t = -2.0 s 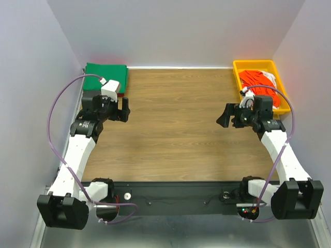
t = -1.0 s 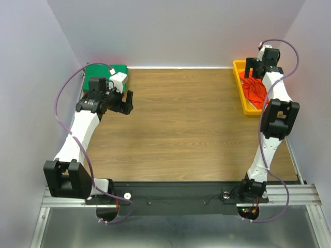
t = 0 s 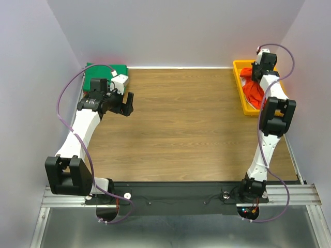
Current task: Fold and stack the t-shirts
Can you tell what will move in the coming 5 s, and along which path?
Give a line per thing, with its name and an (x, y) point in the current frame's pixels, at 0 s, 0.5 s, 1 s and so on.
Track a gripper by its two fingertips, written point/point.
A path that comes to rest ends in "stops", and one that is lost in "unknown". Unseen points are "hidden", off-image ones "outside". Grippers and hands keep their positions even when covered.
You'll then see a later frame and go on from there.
orange t-shirt: (259, 87) (263, 76) (275, 70) (237, 67) (199, 111) (184, 129) (182, 128) (173, 123) (170, 121) stops
robot's left gripper: (119, 104)/(133, 110) (120, 100)/(134, 107) (122, 101)/(136, 107) (121, 99)/(135, 105) (128, 101)/(140, 109) (159, 139)/(162, 148) (162, 150)/(162, 150) (136, 134)/(136, 134) (147, 129)/(149, 136) (159, 139)/(161, 146) (159, 143)/(159, 143)
robot's right gripper: (257, 77)/(258, 77) (278, 58)/(279, 58) (280, 44)/(281, 44) (229, 50)/(230, 50) (201, 107)/(211, 101) (211, 132)/(219, 128) (214, 137)/(219, 135) (211, 121)/(215, 119) (211, 118)/(218, 113) (207, 129)/(216, 125) (211, 125)/(211, 125)

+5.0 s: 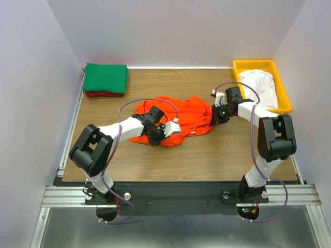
orange t-shirt: (171, 120) (192, 94) (201, 90) (202, 111) (184, 123) (180, 126) (180, 126) (180, 126) (182, 126) (181, 119) (179, 117)
robot's left gripper: (159, 143)/(159, 143) (149, 85)/(149, 85) (127, 80)/(127, 80) (138, 86)/(138, 86) (107, 109)/(115, 111) (115, 113)/(123, 117) (117, 126)/(125, 129) (124, 125)/(129, 126) (113, 127)/(113, 127) (101, 133)/(101, 133) (107, 141)/(111, 144)
robot's right gripper: (211, 125)/(211, 125) (234, 62)/(234, 62) (289, 38)/(289, 38) (225, 34)/(225, 34) (195, 84)/(208, 75) (211, 128)/(219, 122) (216, 138)/(225, 133) (221, 138)/(221, 138) (231, 128)/(231, 128) (230, 103)/(230, 103) (222, 99)/(231, 92)

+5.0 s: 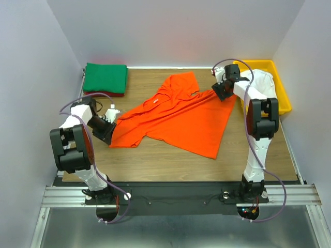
orange t-shirt: (179, 117) (179, 117) (179, 118) (182, 120) (186, 124) (186, 124) (185, 127) stops
robot's left gripper: (107, 141)/(111, 143) (125, 116)/(128, 118) (131, 115)/(135, 117) (124, 133)/(127, 134) (141, 114)/(148, 121) (152, 124)/(153, 124) (127, 127)/(127, 127) (126, 123)/(131, 126) (155, 108)/(159, 112) (151, 110)/(151, 110) (129, 103)/(132, 105)
robot's right gripper: (222, 99)/(231, 93) (206, 130)/(210, 124) (213, 148)/(216, 142) (227, 153)/(229, 147) (226, 147)/(229, 139) (231, 152)/(235, 147) (236, 153)/(240, 146) (234, 148)/(237, 141) (225, 132)/(230, 128) stops

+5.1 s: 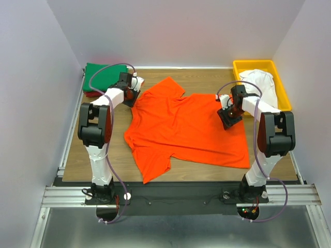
orange t-shirt: (182, 128) (182, 128) (182, 128) (184, 125) (184, 125) (184, 125) (182, 124) (180, 121) stops
robot's left gripper: (129, 103)/(133, 105) (156, 75)/(160, 77) (157, 89)/(160, 90) (139, 85)/(143, 85) (151, 80)/(159, 82) (148, 86)/(154, 87) (147, 86)/(147, 86) (136, 85)/(136, 85) (134, 75)/(141, 78) (130, 103)/(136, 106) (130, 117)/(134, 118)
robot's right gripper: (225, 129)/(230, 125) (228, 104)/(232, 103) (227, 107)/(230, 106) (225, 99)/(229, 98) (225, 99)/(229, 98) (225, 99)/(229, 98) (225, 99)/(229, 98) (222, 95)/(227, 94) (216, 89)/(227, 86) (226, 118)/(234, 114) (230, 138)/(237, 133)

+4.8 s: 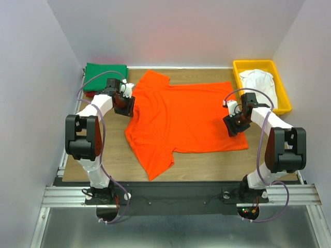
orange t-shirt: (180, 121) (180, 121) (175, 120) (175, 120) (175, 120) (175, 121) (175, 122) (175, 122) stops
robot's left gripper: (128, 115)/(133, 116) (133, 118)/(134, 118) (121, 119)/(123, 119) (127, 124)/(130, 127) (155, 153)/(155, 157) (150, 166)/(150, 166) (147, 156)/(147, 156) (140, 161)/(140, 161) (135, 162)/(135, 162) (134, 133)/(134, 133) (125, 147)/(125, 147)
robot's right gripper: (229, 136)/(237, 131) (231, 139)/(237, 135) (230, 141)/(237, 136) (234, 139)/(239, 134) (235, 146)/(240, 142) (236, 147)/(241, 143) (237, 146)/(241, 142) (238, 147)/(242, 143) (237, 151)/(242, 145) (232, 137)/(237, 132) (234, 148)/(238, 144)

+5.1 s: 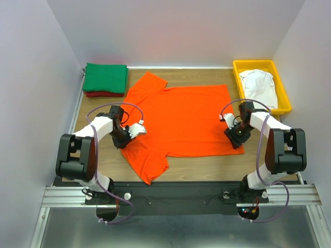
robot's left gripper: (124, 148)/(124, 148) (126, 136)/(126, 137) (136, 79)/(139, 82) (137, 71)/(143, 73) (136, 75)/(145, 76) (140, 80)/(148, 78) (141, 80)/(146, 80) (144, 81)/(144, 81) (145, 81)/(145, 81) (145, 81)/(145, 81) (143, 84)/(143, 84)
robot's right gripper: (234, 148)/(239, 144) (233, 138)/(240, 131) (226, 90)/(235, 88) (222, 89)/(231, 88) (221, 87)/(231, 87) (221, 87)/(232, 87) (220, 86)/(231, 87) (219, 86)/(230, 86) (221, 86)/(229, 86) (223, 86)/(224, 86) (224, 86)/(224, 86)

